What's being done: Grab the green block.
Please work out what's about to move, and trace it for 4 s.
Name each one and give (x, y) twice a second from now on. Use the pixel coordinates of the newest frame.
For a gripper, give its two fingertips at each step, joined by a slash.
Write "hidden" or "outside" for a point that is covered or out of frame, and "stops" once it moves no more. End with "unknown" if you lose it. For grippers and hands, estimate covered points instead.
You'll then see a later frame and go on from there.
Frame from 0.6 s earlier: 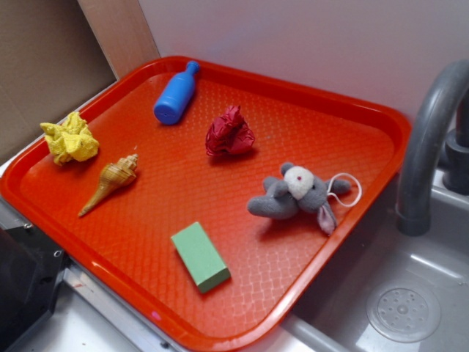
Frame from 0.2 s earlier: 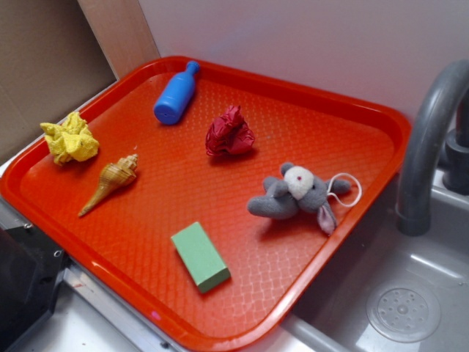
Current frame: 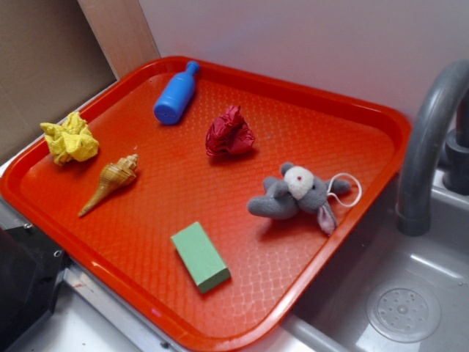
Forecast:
green block: (201, 257) (201, 257) (201, 257) (201, 257) (204, 255) (209, 253) (205, 240) (184, 193) (157, 122)
black robot gripper: outside outside (128, 165)/(170, 115) (156, 221)/(205, 176) (172, 243)/(218, 204) (185, 258)/(227, 225) (187, 256)/(225, 226) (166, 213)/(202, 180) (139, 144)/(171, 108)

